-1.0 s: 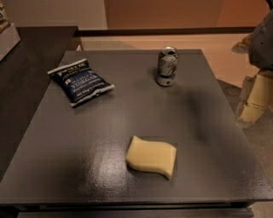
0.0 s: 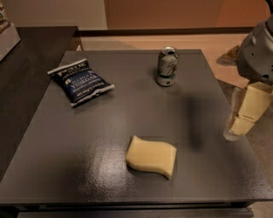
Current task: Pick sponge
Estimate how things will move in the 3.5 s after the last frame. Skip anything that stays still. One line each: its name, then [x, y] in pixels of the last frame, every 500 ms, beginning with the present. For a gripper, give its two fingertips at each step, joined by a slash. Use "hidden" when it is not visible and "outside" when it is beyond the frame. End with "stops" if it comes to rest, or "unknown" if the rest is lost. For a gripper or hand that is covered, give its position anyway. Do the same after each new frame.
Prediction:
yellow sponge: [151, 157] [151, 157] [151, 157] [151, 157] [151, 157] [150, 158] [150, 158] [150, 135]
robot gripper: [231, 138]/[218, 62] [206, 161]/[196, 80] [180, 185]/[172, 105] [165, 196]/[160, 120] [154, 196]/[152, 132] [151, 181]/[150, 140] [149, 175]/[149, 143] [149, 152]/[149, 121]

